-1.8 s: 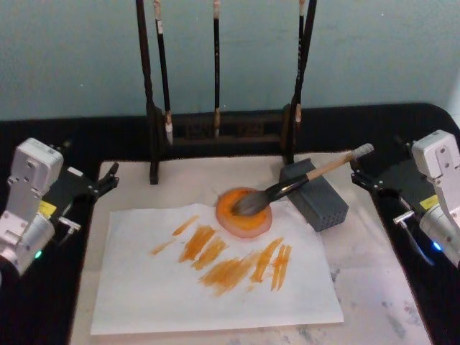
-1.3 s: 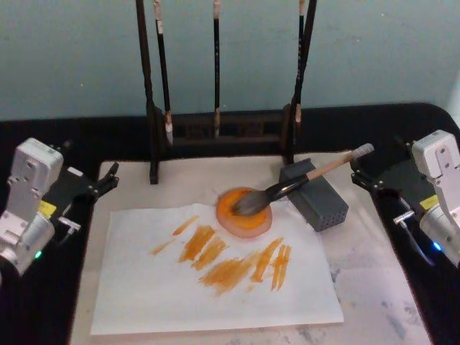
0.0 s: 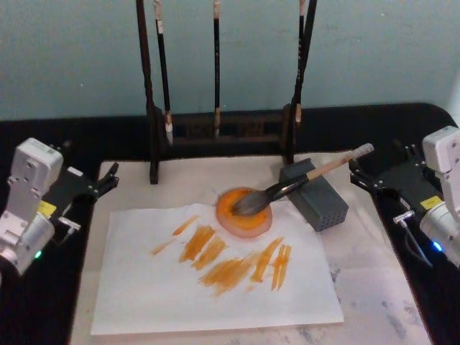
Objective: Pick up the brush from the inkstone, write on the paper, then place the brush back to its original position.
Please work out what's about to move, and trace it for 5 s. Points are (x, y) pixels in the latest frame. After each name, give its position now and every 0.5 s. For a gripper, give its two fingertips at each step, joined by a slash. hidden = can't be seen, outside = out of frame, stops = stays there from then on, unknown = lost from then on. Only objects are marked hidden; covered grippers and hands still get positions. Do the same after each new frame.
robot's right gripper: (351, 160)/(393, 139) (348, 161)/(384, 158) (346, 154)/(371, 168) (339, 145)/(359, 165) (333, 141)/(350, 164) (330, 144)/(348, 166) (331, 144)/(349, 167) (331, 146)/(349, 168) (332, 148)/(347, 165) (337, 154)/(343, 161) (339, 155)/(343, 160)

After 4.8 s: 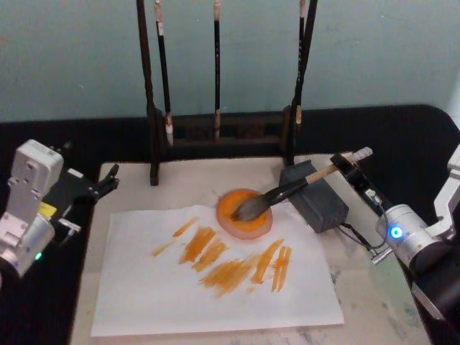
large calligraphy brush: (299, 184) (301, 176) (297, 164) (293, 152) (290, 142) (279, 159) (268, 176) (257, 193) (245, 191) (239, 192) (238, 195)
robot's right gripper: (339, 155)/(343, 160) (339, 151)/(343, 156) (335, 124)/(339, 127) (322, 107)/(326, 109) (307, 90)/(314, 90) (284, 91)/(291, 89) (272, 126)/(279, 121) (255, 136)/(262, 130) (239, 133)/(246, 127) (231, 139)/(238, 132) (232, 145)/(239, 139)

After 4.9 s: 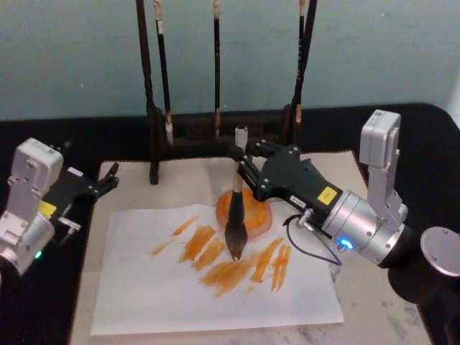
large calligraphy brush: (237, 194) (239, 199) (241, 203) (243, 209) (243, 220) (248, 226) (266, 218) (267, 195) (262, 171) (255, 154) (253, 147)
robot's right gripper: (231, 143)/(238, 137) (237, 151)/(244, 144) (242, 158)/(249, 151) (245, 168)/(251, 161) (248, 181)/(254, 173) (253, 187)/(259, 180) (261, 167)/(267, 160) (266, 142)/(272, 135) (260, 118)/(267, 112) (257, 97)/(264, 93) (257, 87)/(264, 84)

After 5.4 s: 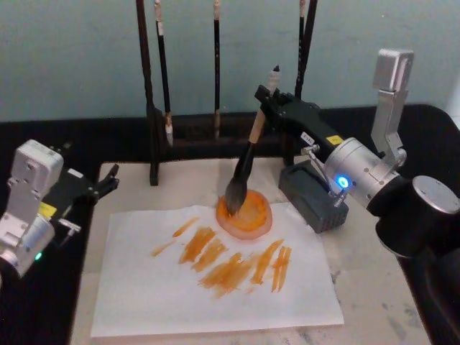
large calligraphy brush: (252, 144) (257, 147) (267, 150) (275, 155) (281, 159) (288, 163) (294, 167) (295, 169) stops
robot's right gripper: (262, 84)/(269, 83) (270, 90)/(276, 89) (287, 96)/(293, 95) (299, 108)/(306, 108) (313, 117)/(319, 117) (326, 124)/(332, 125) (334, 129)/(340, 131) (336, 134)/(342, 136) (333, 135)/(342, 138) (325, 132)/(348, 139) (322, 130)/(352, 140)

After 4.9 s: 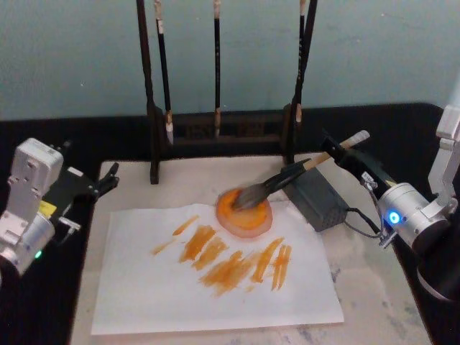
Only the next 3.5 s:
robot's right gripper: (322, 131)/(352, 140) (322, 131)/(353, 140) (332, 145)/(362, 156) (334, 156)/(365, 166) (334, 177)/(370, 178) (318, 186)/(360, 171) stops

